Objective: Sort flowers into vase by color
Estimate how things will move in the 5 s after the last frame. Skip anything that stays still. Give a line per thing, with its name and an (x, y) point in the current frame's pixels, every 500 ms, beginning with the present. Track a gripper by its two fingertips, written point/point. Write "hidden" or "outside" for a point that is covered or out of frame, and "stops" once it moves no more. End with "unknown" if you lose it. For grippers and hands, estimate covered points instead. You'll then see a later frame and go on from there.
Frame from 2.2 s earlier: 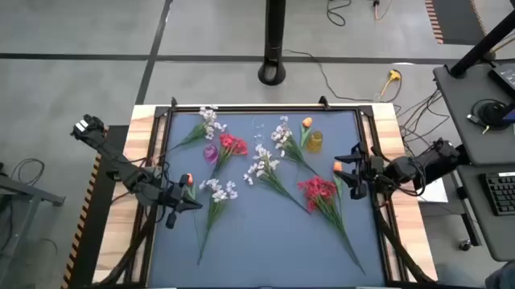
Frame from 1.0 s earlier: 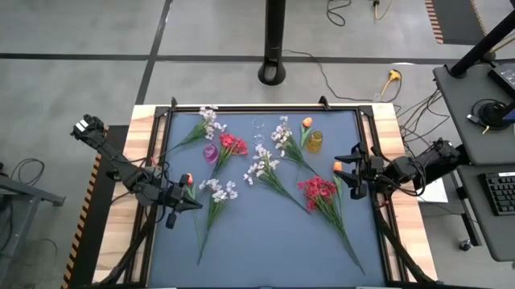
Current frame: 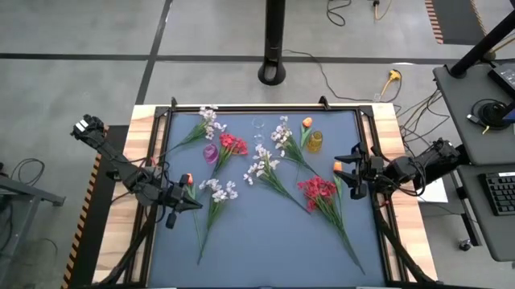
robot's left gripper: (201, 207)/(201, 207) (201, 207)/(201, 207) (203, 202)/(203, 202) (196, 180)/(196, 180) (199, 183)/(199, 183) (204, 173)/(204, 173) (210, 167)/(210, 167) (220, 187)/(220, 187) (212, 162)/(212, 162) (210, 158)/(210, 158) (210, 158)/(210, 158)
robot's right gripper: (330, 174)/(331, 162) (330, 174)/(331, 162) (330, 174)/(331, 162) (331, 172)/(330, 163) (331, 172)/(330, 161) (332, 164)/(332, 155) (320, 162)/(324, 152) (302, 166)/(308, 156) (283, 177)/(291, 160) (276, 193)/(282, 177) (272, 195)/(276, 178)

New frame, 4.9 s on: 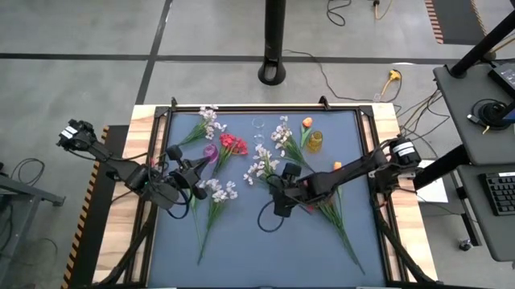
white flower bunch: (270, 173) (270, 173) (270, 173) (270, 174) (270, 174) (270, 174) (264, 171) (257, 168) (257, 141) (260, 109) (260, 82)
robot's left gripper: (210, 158)/(210, 158) (210, 158)/(210, 158) (210, 158)/(210, 158) (211, 158)/(211, 158) (211, 158)/(211, 158) (211, 158)/(211, 158) (211, 158)/(211, 158) (212, 158)/(212, 158) (217, 166)/(217, 166) (224, 180)/(224, 180) (227, 175)/(227, 175)
robot's right gripper: (273, 195)/(277, 178) (273, 193)/(278, 178) (272, 190)/(278, 175) (273, 190)/(278, 176) (274, 191)/(278, 178) (275, 188)/(277, 180) (275, 184)/(275, 183) (269, 178)/(269, 177) (253, 138)/(253, 138) (258, 119)/(258, 119) (260, 94)/(261, 93)

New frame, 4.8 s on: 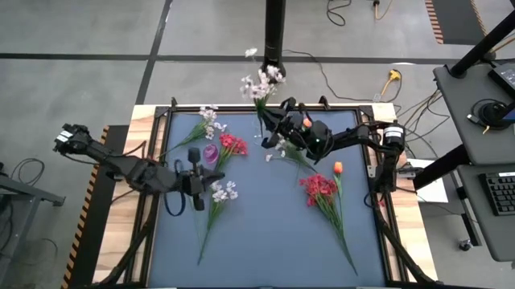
white flower bunch: (262, 90) (258, 71) (256, 79) (255, 81) (253, 86) (252, 96) (251, 107) (252, 107) (253, 105) (251, 105) (248, 106)
robot's left gripper: (225, 175)/(225, 175) (227, 163)/(227, 163) (224, 162)/(224, 162) (224, 162)/(224, 162) (224, 162)/(224, 162) (224, 162)/(224, 162) (224, 162)/(224, 162) (224, 162)/(224, 162) (224, 162)/(224, 162) (224, 161)/(224, 161) (218, 167)/(218, 167)
robot's right gripper: (259, 106)/(259, 106) (254, 85)/(254, 85) (254, 93)/(254, 93) (254, 95)/(254, 94) (253, 96)/(254, 94) (252, 97)/(256, 92) (249, 101)/(256, 93) (249, 102)/(258, 92) (259, 99)/(270, 87) (260, 97)/(273, 82) (280, 123)/(290, 106)

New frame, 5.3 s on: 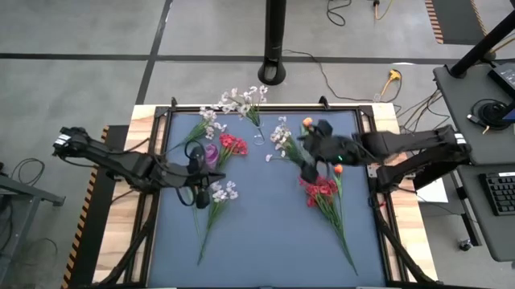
robot's left gripper: (226, 176)/(226, 176) (236, 188)/(236, 188) (239, 199)/(239, 199) (240, 207)/(240, 207) (236, 220)/(236, 220) (215, 233)/(215, 233) (212, 233)/(212, 233) (196, 215)/(203, 218) (193, 209)/(201, 211) (190, 212)/(198, 213) (192, 214)/(196, 214)
robot's right gripper: (291, 158)/(297, 140) (305, 196)/(307, 178) (307, 207)/(307, 188) (308, 212)/(308, 193) (320, 207)/(322, 190) (321, 202)/(323, 185) (320, 201)/(323, 184) (318, 199)/(321, 182) stops

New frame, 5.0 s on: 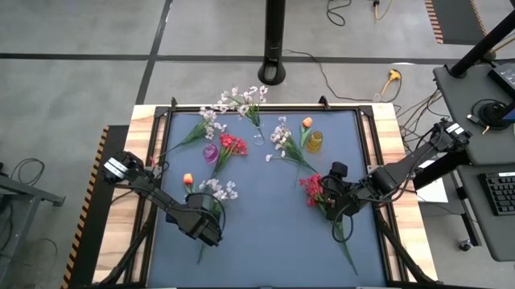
orange tulip: (192, 201) (193, 199) (214, 197) (240, 194) (266, 196) (290, 205) (285, 193) (293, 186) (297, 183) (303, 174) (311, 157)
robot's left gripper: (192, 214)/(196, 214) (193, 213)/(193, 213) (189, 208)/(189, 208) (211, 205)/(211, 205) (263, 209)/(263, 209) (271, 204)/(271, 204) (272, 197)/(272, 197) (285, 190)/(285, 190) (290, 190)/(290, 190) (290, 190)/(290, 190) (284, 177)/(286, 181)
robot's right gripper: (315, 200)/(317, 182) (315, 200)/(317, 182) (315, 200)/(317, 182) (315, 200)/(317, 183) (307, 206)/(307, 187) (314, 208)/(315, 189) (311, 202)/(310, 180) (296, 197)/(296, 176) (292, 191)/(293, 176) (291, 184)/(291, 183) (294, 172)/(294, 172)

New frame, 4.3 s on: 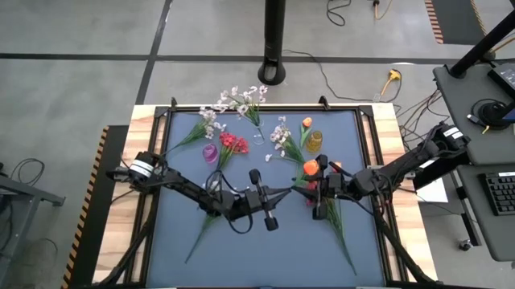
orange tulip: (299, 181) (307, 164) (315, 146) (323, 125) (328, 108) (325, 108) (323, 109) (323, 109) (320, 113) (312, 121) (310, 118)
robot's left gripper: (290, 190)/(290, 190) (287, 182)/(288, 182) (278, 179)/(282, 184) (270, 206)/(270, 211) (259, 190)/(260, 195) (255, 190)/(257, 194) (241, 173)/(243, 177) stops
robot's right gripper: (291, 185)/(291, 180) (291, 182)/(291, 182) (308, 140)/(308, 140) (320, 114)/(320, 114) (325, 108)/(325, 108) (323, 109)/(323, 109) (321, 110)/(321, 109) (321, 110)/(321, 110) (320, 111)/(322, 110) (319, 115)/(325, 110) (318, 130)/(324, 123)

